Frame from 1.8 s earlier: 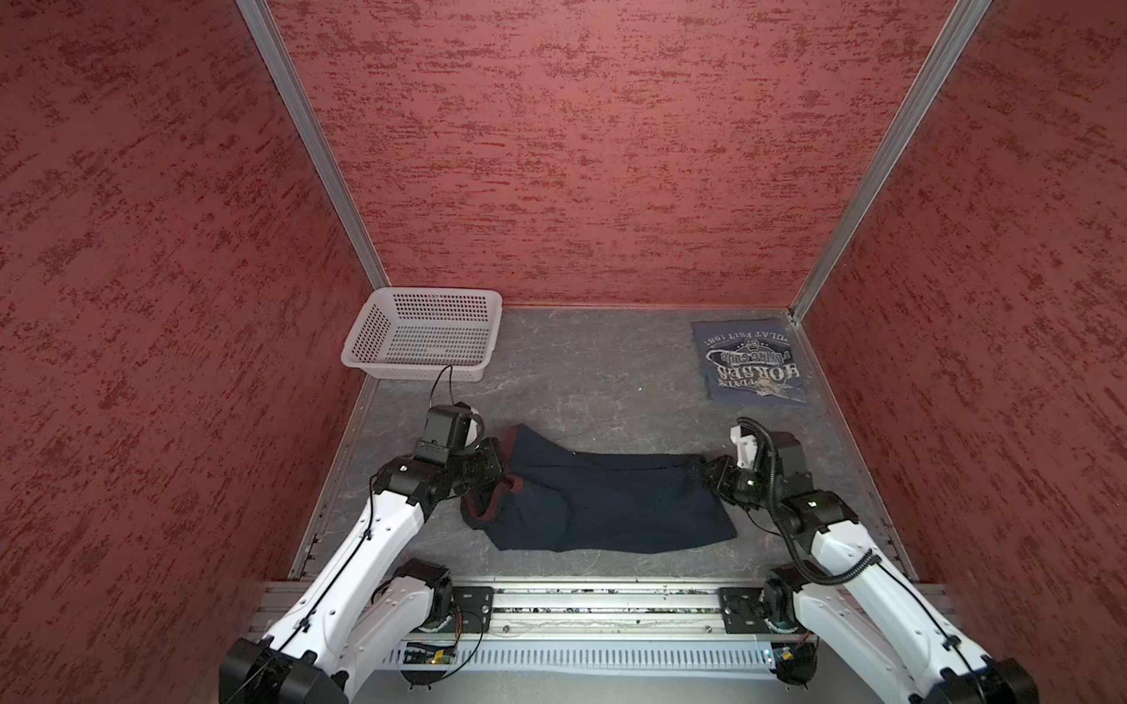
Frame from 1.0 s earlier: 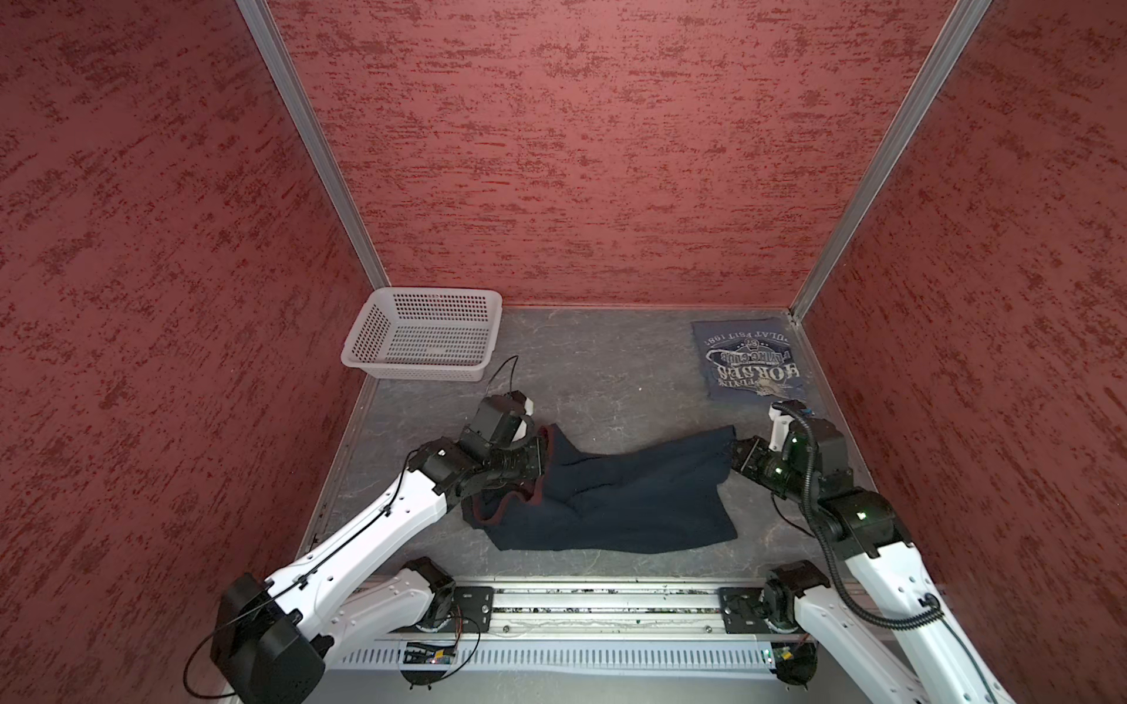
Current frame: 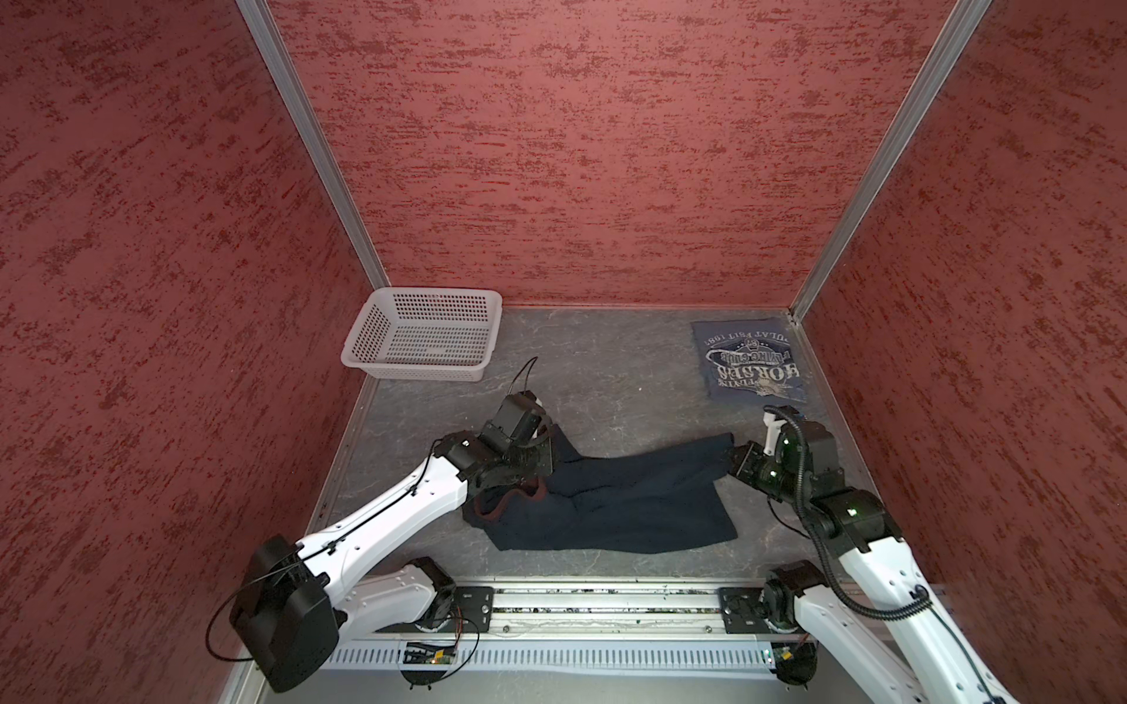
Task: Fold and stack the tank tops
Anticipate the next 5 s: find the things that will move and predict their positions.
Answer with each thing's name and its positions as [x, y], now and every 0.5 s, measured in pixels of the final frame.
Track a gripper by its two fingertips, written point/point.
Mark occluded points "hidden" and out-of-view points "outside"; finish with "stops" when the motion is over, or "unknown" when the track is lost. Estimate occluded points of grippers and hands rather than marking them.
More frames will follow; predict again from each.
navy tank top with red trim: [609, 498] [612, 481] [614, 464] [609, 447] [613, 489] [608, 488] [608, 488] [605, 479] [603, 466] stops
robot's left gripper: [545, 458]/[559, 457] [558, 451]/[563, 451] [500, 408]/[501, 408] [446, 398]/[447, 398] [524, 380]/[524, 380] [505, 389]/[539, 380] [453, 470]/[479, 452] [471, 437]/[472, 437] [442, 406]/[478, 388] [469, 508]/[500, 489] [467, 464]/[471, 462]
robot's right gripper: [726, 452]/[726, 452] [726, 454]/[726, 454] [771, 416]/[771, 416] [854, 394]/[854, 394] [742, 370]/[742, 370] [713, 366]/[740, 379] [674, 448]/[700, 458] [667, 472]/[693, 483] [675, 456]/[703, 467] [671, 458]/[698, 469] [670, 480]/[698, 491]

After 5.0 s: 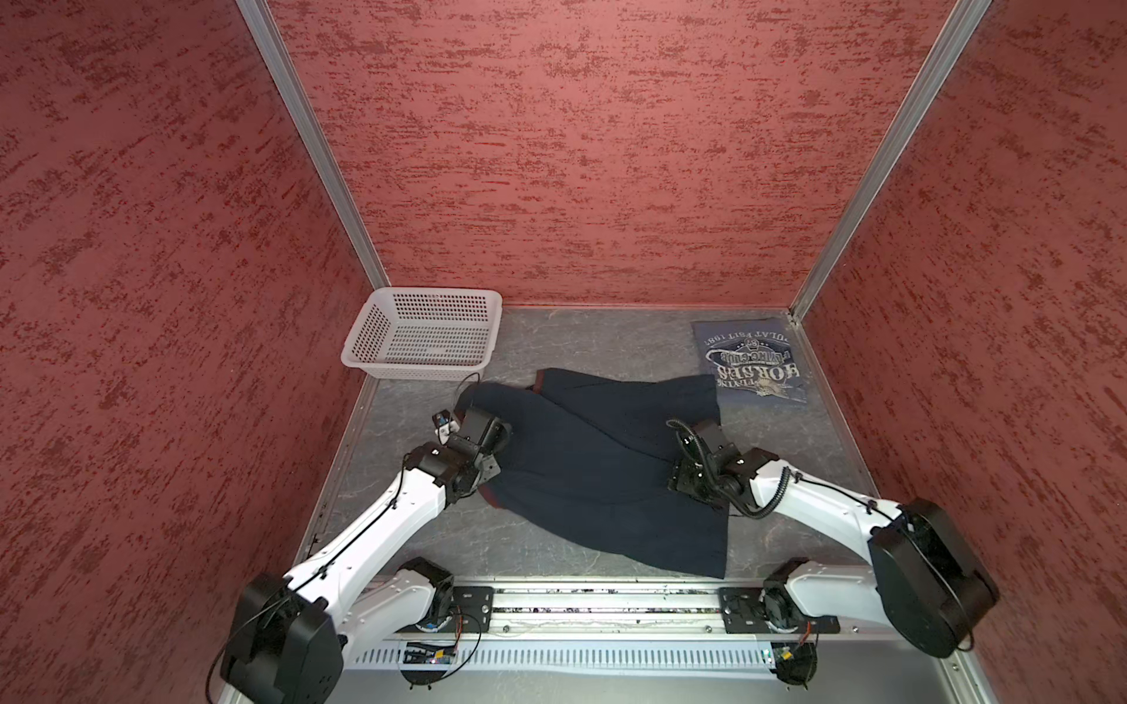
robot's left gripper: [471, 470]/[475, 468] [419, 478]/[456, 459] [478, 479]/[511, 468] [480, 481]/[511, 467] [472, 484]/[502, 466] [456, 488]/[484, 463] [449, 463]/[480, 438] [501, 460]/[536, 446] [490, 496]/[524, 478] [483, 502]/[516, 482] [482, 502]/[515, 481]
robot's right gripper: [669, 481]/[698, 492] [674, 475]/[702, 485] [667, 488]/[696, 497] [679, 546]/[710, 554] [691, 559]/[691, 559] [722, 536]/[722, 536] [699, 530]/[736, 539] [690, 450]/[722, 463] [705, 408]/[722, 416] [705, 390]/[713, 395] [702, 391]/[712, 397]

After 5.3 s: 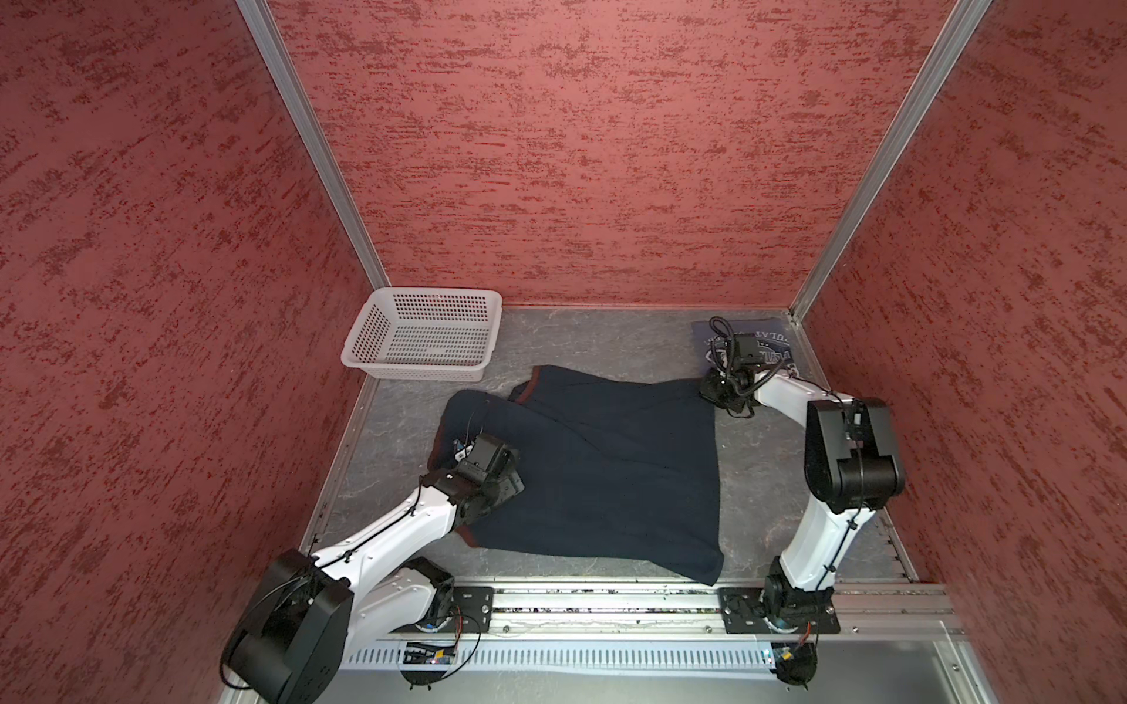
navy tank top with red trim: [590, 470] [592, 467] [592, 463] [593, 461] [593, 461] [593, 461] [593, 461] [593, 461] [601, 440] [608, 396] [612, 414]
robot's left gripper: [482, 501]/[515, 481] [482, 502]/[514, 481] [487, 494]/[521, 476] [543, 373]/[570, 366] [541, 382]/[563, 376] [542, 387]/[565, 382] [551, 382]/[561, 379] [557, 377]/[557, 377] [542, 338]/[543, 338] [506, 320]/[506, 320] [427, 322]/[428, 322]
robot's right gripper: [707, 394]/[707, 395] [724, 370]/[724, 370] [727, 371]/[727, 371] [724, 369]/[724, 369] [725, 368]/[725, 368] [725, 369]/[725, 369] [725, 369]/[725, 369] [725, 369]/[725, 369] [739, 349]/[739, 349] [773, 314]/[773, 314] [861, 314]/[861, 314]

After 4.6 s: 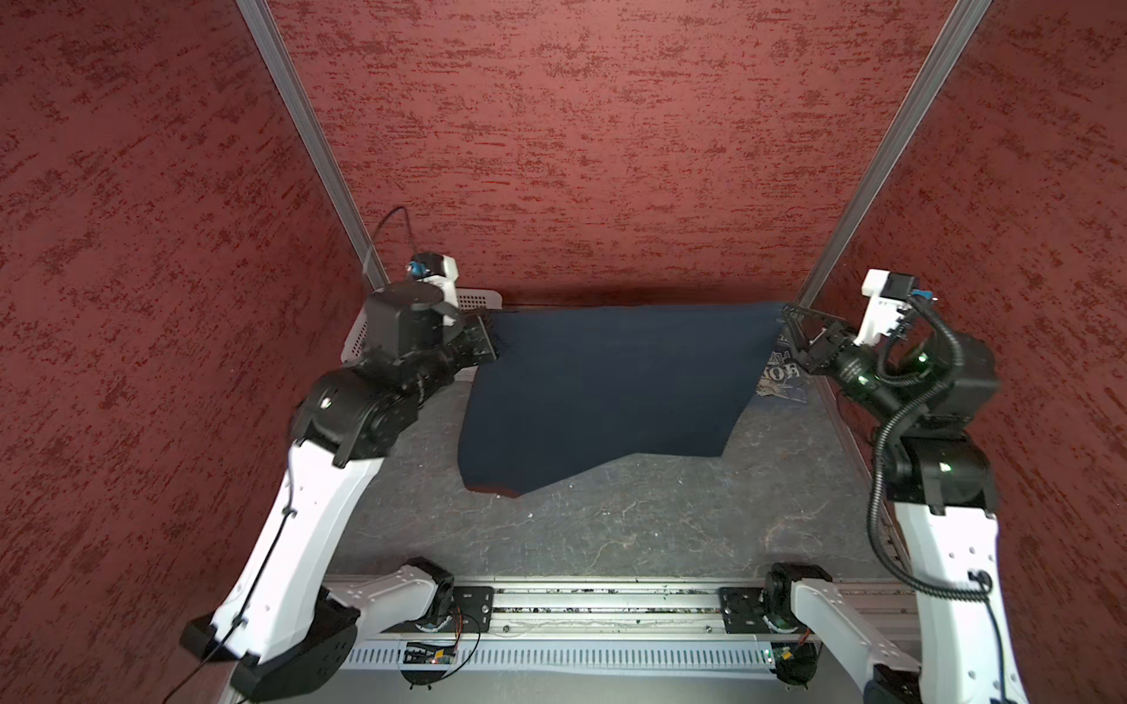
navy tank top with red trim: [609, 387] [612, 421] [617, 462] [601, 470] [602, 458] [602, 458] [600, 455] [602, 455] [614, 466] stops
robot's left gripper: [491, 317]/[491, 317] [427, 322]/[427, 322] [518, 336]/[519, 336] [546, 355]/[547, 355] [519, 343]/[546, 335] [528, 429]/[559, 423] [512, 447]/[541, 437] [510, 444]/[542, 431] [549, 484]/[586, 477] [457, 474]/[488, 449] [485, 461]/[500, 449]
robot's right gripper: [786, 308]/[786, 308] [870, 316]/[870, 316] [775, 323]/[775, 323] [721, 354]/[721, 354] [719, 328]/[740, 342] [680, 450]/[709, 462] [684, 511]/[714, 528] [694, 508]/[727, 528] [664, 482]/[695, 495] stops

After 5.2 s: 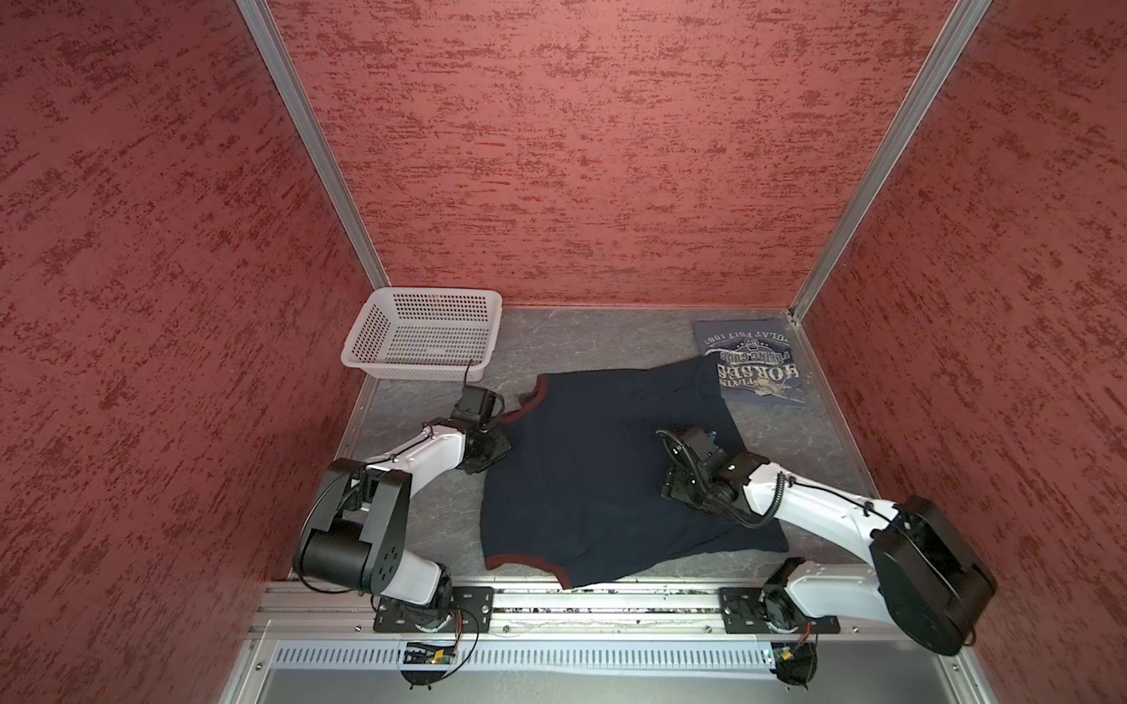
robot's left gripper: [496, 455]/[502, 452] [568, 442]/[583, 443] [525, 433]/[553, 430] [513, 458]/[530, 451] [527, 409]/[543, 402] [533, 408]/[536, 407] [527, 416]/[542, 411] [535, 421]/[536, 421] [504, 407]/[505, 407] [454, 430]/[480, 420] [480, 427]/[499, 419]

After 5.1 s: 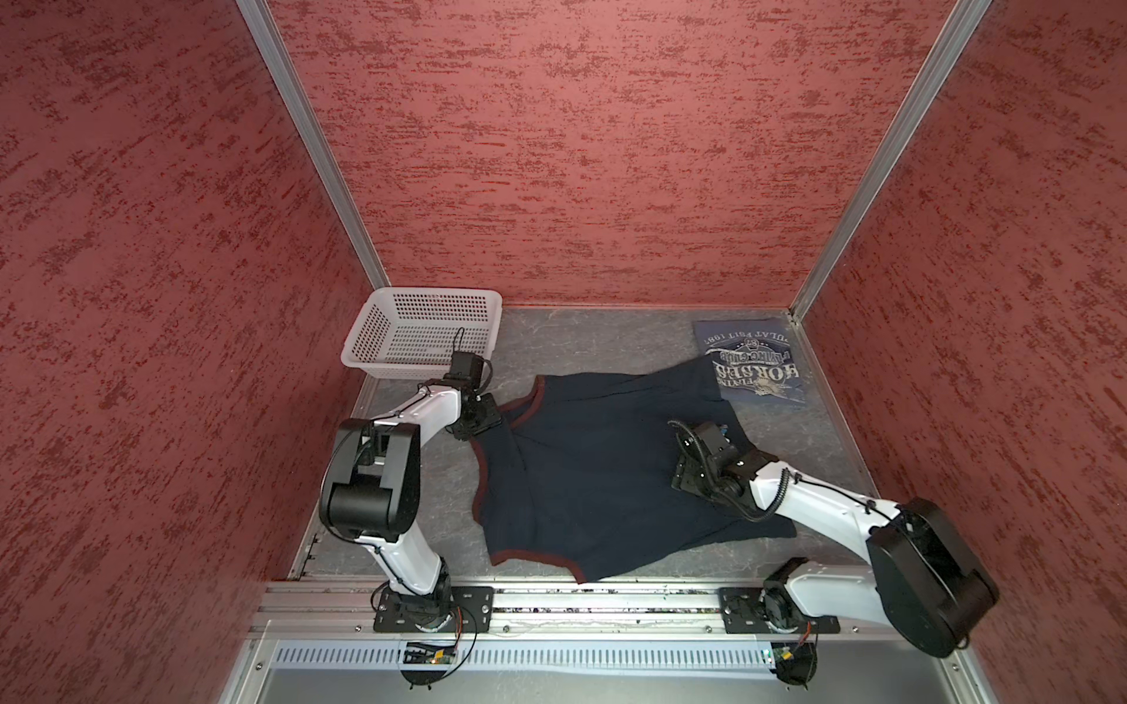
robot's left gripper: [478, 429]/[496, 421] [446, 433]/[464, 420] [506, 390]/[529, 383] [535, 393]/[550, 391] [546, 384]/[548, 383] [548, 361]/[549, 361] [533, 365]/[563, 365] [483, 484]/[522, 473] [481, 533]/[499, 524] [543, 458]/[551, 457] [539, 455]/[571, 456]

